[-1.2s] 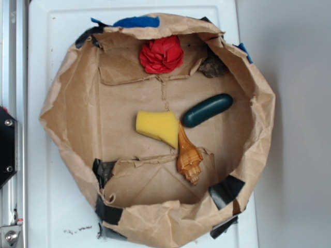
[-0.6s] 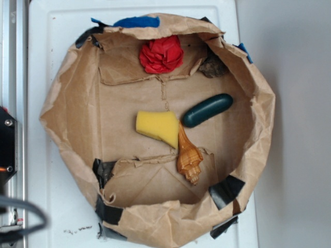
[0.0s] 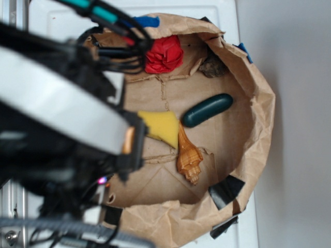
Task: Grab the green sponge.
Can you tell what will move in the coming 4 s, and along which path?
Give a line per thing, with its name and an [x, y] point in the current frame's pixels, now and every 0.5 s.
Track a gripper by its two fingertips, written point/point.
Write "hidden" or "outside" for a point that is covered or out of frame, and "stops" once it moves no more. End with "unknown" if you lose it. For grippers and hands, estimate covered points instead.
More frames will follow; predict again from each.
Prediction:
yellow-green sponge: [159, 127] [159, 127] [159, 127] [159, 127] [159, 127] hidden [151, 127] [144, 125] [147, 116]
black robot gripper: [85, 98]/[75, 178] [113, 95]/[101, 165] [141, 96]/[128, 153] [166, 102]/[153, 144] [165, 108]/[153, 143] [160, 114]/[151, 141] [155, 117]/[146, 137] [148, 113]/[138, 136] [151, 102]/[140, 127]

